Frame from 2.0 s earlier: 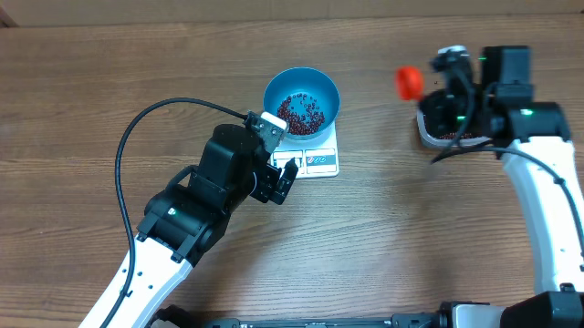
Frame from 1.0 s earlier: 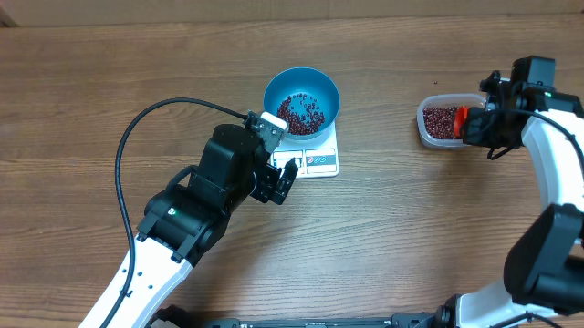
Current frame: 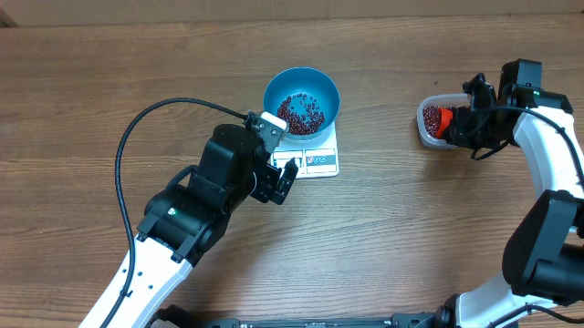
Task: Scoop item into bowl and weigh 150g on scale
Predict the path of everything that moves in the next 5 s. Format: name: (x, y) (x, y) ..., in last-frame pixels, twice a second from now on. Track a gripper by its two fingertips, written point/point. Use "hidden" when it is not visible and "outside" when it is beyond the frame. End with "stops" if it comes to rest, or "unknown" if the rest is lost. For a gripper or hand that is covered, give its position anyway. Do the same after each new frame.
red measuring scoop: (445, 122) (441, 120) (441, 121) (442, 122) (443, 122) (451, 122) (447, 117) (416, 103) (385, 90) (334, 84) (313, 95)
robot's right gripper: (444, 135)/(444, 135) (439, 134)/(439, 134) (445, 135)/(445, 135) (448, 138)/(448, 138) (453, 136)/(453, 136) (464, 137)/(464, 137) (462, 133)/(462, 133) (451, 128)/(451, 128) (403, 108)/(403, 108) (355, 101)/(355, 101) (332, 111)/(332, 111)

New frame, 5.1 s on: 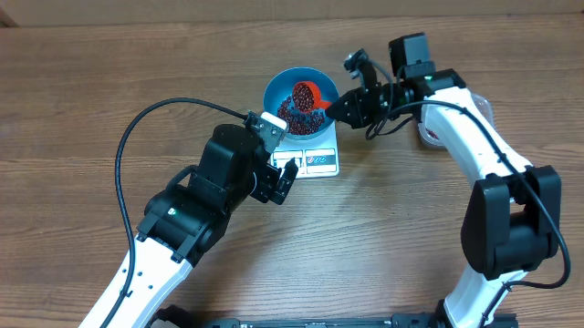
red measuring scoop: (309, 97) (305, 100) (310, 78) (353, 81) (396, 84) (430, 86) hidden hidden hidden hidden (468, 106)
robot's right gripper: (329, 113)/(329, 113) (325, 113)/(325, 113) (334, 95)/(334, 95) (339, 92)/(339, 92) (368, 98)/(368, 98) (456, 114)/(456, 114) (474, 124)/(474, 124) (471, 126)/(472, 126) (472, 121)/(472, 121) (469, 121)/(469, 121) (466, 119)/(471, 118)

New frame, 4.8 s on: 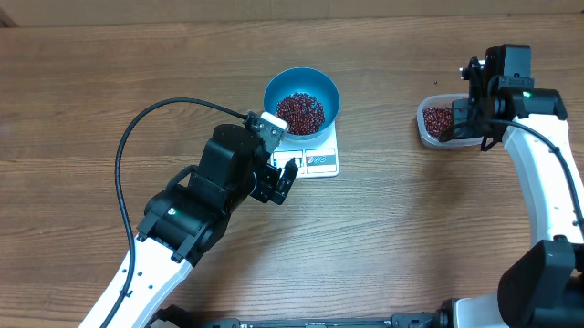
red measuring scoop: hidden (468, 105) hidden hidden hidden hidden (443, 125) (443, 125) (441, 124) (440, 122) (450, 120)
robot's right gripper: (468, 121)/(469, 121) (468, 117)/(469, 117) (472, 115)/(472, 115) (465, 130)/(465, 130) (446, 134)/(446, 134) (437, 133)/(437, 133) (440, 133)/(441, 132) (444, 138)/(444, 138) (445, 132)/(446, 132) (444, 130)/(444, 130) (451, 130)/(451, 130)

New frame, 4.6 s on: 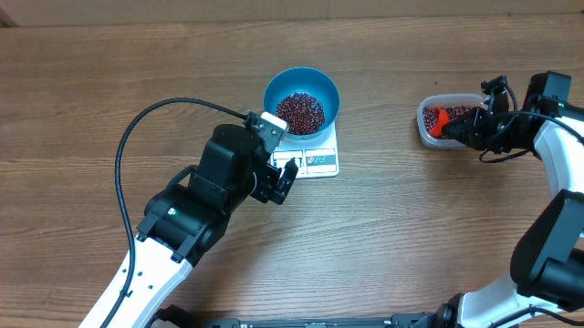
red measuring scoop: (440, 122) (452, 119) (465, 116) (459, 104) (423, 93) (357, 74) (324, 77) (317, 83) (317, 84) (321, 82) (339, 79)
robot's right gripper: (444, 130)/(444, 130) (457, 131)/(457, 131) (481, 130)/(481, 130) (481, 120)/(481, 121) (442, 111)/(442, 111) (380, 85)/(380, 85) (347, 89)/(347, 89) (340, 98)/(340, 97) (341, 100)/(341, 100) (344, 94)/(344, 94) (351, 93)/(351, 93)

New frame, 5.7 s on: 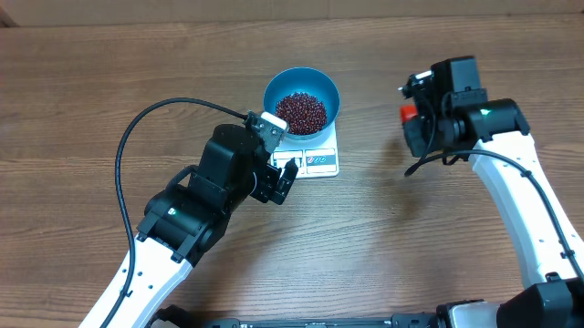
red measuring scoop: (410, 114) (474, 97) hidden hidden hidden (443, 123) (441, 124) (441, 125) (442, 125) stops
robot's right gripper: (418, 133)/(418, 133) (475, 120)/(475, 120) (472, 133)/(472, 133) (460, 139)/(460, 139) (441, 137)/(441, 137) (442, 137)/(442, 137) (439, 137)/(439, 137) (443, 136)/(443, 136) (444, 138)/(444, 138) (455, 140)/(455, 140) (461, 136)/(461, 136)

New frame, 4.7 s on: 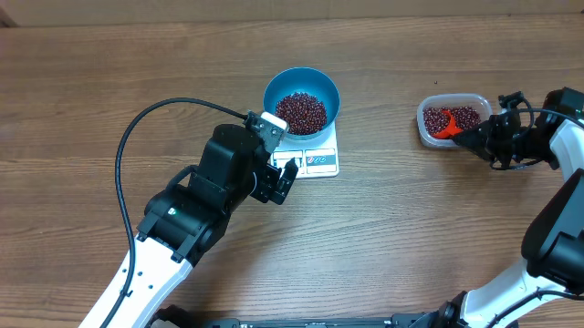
red measuring scoop: (444, 125) (447, 120) (450, 116) (436, 108) (419, 101) (369, 103) (344, 94) (323, 89) (314, 92) (308, 93) hidden
robot's right gripper: (455, 139)/(455, 139) (467, 136)/(467, 136) (466, 131)/(466, 131) (465, 127)/(465, 127) (437, 119)/(437, 119) (392, 118)/(392, 118) (356, 103)/(356, 103) (346, 103)/(346, 103) (334, 107)/(334, 107) (328, 106)/(328, 106) (340, 95)/(340, 95)

